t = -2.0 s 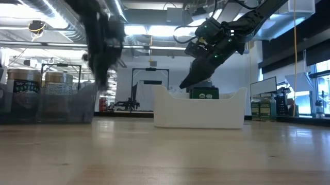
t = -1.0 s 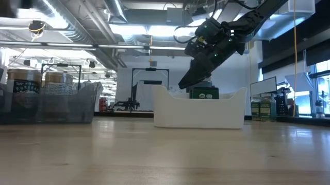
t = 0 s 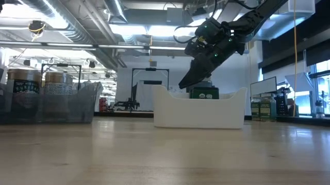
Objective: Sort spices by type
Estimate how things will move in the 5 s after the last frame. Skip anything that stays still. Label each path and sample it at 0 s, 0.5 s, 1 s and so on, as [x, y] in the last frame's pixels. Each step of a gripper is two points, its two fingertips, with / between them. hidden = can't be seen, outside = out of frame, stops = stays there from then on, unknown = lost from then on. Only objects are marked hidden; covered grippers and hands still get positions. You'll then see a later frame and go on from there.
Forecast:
dark rectangular spice tin: hidden hidden hidden hidden hidden hidden hidden hidden hidden [168, 82] [172, 72]
robot's left gripper: outside outside outside outside [50, 29]/[47, 6] [90, 33]/[98, 29] [103, 58]/[110, 58] [109, 63]/[116, 63] stops
robot's right gripper: [179, 85]/[180, 88] [177, 92]/[179, 94] [176, 93]/[177, 95] [176, 93]/[177, 95] [176, 93]/[177, 95] [172, 84]/[176, 83] [166, 87]/[170, 86] [162, 101]/[165, 100] [163, 104]/[164, 104] [168, 77]/[169, 77] [175, 62]/[175, 64]

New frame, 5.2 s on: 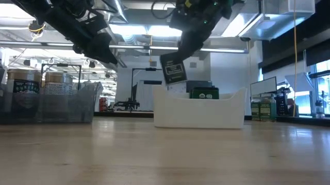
dark rectangular spice tin: [173, 68] [170, 81] [172, 97] [173, 103] stops
robot's right gripper: [174, 63]/[172, 65] [170, 76]/[170, 78] [171, 93]/[171, 94] [169, 99]/[170, 100] [177, 70]/[179, 71] [215, 64]/[223, 58] [237, 73]/[247, 69] [254, 86]/[263, 80] [257, 92]/[266, 86] [263, 99]/[270, 92] [262, 100]/[268, 95]

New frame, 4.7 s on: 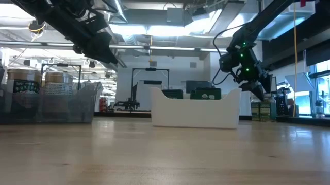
green-label oregano jar: [268, 107] [263, 107] [259, 107] [263, 107] [263, 107] [265, 107] [255, 107] [245, 106] [246, 106] stops
robot's right gripper: [263, 100]/[269, 94] [262, 100]/[268, 94] [256, 94]/[261, 88] [257, 95]/[263, 90] [261, 97]/[267, 92] [260, 99]/[266, 94] [243, 95]/[249, 90] [235, 87]/[243, 85] [239, 93]/[247, 92] stops

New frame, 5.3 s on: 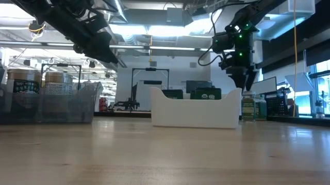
green-label oregano jar: [249, 106] [248, 106] [247, 106] [235, 93] [214, 76] [195, 78] [176, 79] [164, 85] [161, 96] stops
robot's left gripper: [110, 61]/[117, 62] [110, 61]/[117, 61] [110, 61]/[117, 62] [112, 61]/[118, 61] [116, 58]/[120, 57] [117, 53]/[117, 50] [111, 54]/[110, 49] [111, 53]/[110, 47] [111, 53]/[110, 47] [125, 45]/[122, 37] [158, 50]/[155, 38]
robot's right gripper: [240, 94]/[248, 90] [247, 102]/[254, 98] [247, 106]/[253, 103] [245, 104]/[248, 101] [212, 74]/[215, 74] [174, 36]/[175, 44] [164, 56]/[166, 66] [176, 84]/[177, 89] [170, 85]/[172, 91] [196, 67]/[195, 73] [232, 94]/[228, 88]

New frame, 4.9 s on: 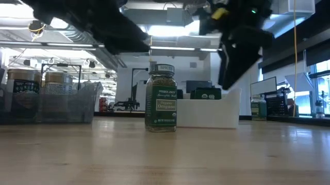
green-label oregano jar: [161, 98] [161, 98] [161, 98] [132, 61] hidden hidden hidden [1, 82] stops
robot's left gripper: [150, 49]/[147, 37] [170, 65]/[173, 56] [170, 77]/[173, 71] [162, 48]/[161, 37] outside outside outside outside outside outside [50, 2]/outside
robot's right gripper: [225, 90]/[221, 85] [249, 91]/[241, 86] [255, 86]/[244, 83] [241, 79]/[234, 78] [231, 74]/[227, 74] [231, 74]/[226, 74] [240, 77]/[230, 76] [244, 78]/[231, 78] [240, 77]/[229, 76] [243, 77]/[231, 77] [235, 68]/[228, 65]

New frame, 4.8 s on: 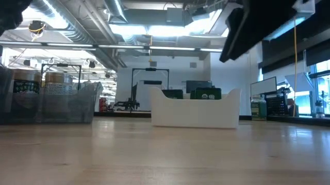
green-label glass spice jar: hidden hidden hidden hidden hidden hidden hidden [287, 87] [244, 78] [205, 78] [188, 89]
robot's left gripper: outside [80, 23]/[68, 9] [92, 38]/[81, 30] [92, 44]/[81, 37] [93, 41]/[83, 34] [93, 42]/[83, 34] [93, 42]/[83, 34] [92, 43]/[82, 34] [92, 43]/[83, 33] [93, 54]/[84, 47] [110, 50]/[102, 42]
robot's right gripper: [229, 60]/[222, 62] [244, 52]/[238, 51] [289, 47]/[294, 55] [324, 65]/outside outside outside outside [324, 98]/[326, 102] [247, 73]/[247, 82] [187, 68]/[186, 73] [185, 84]/[185, 87]

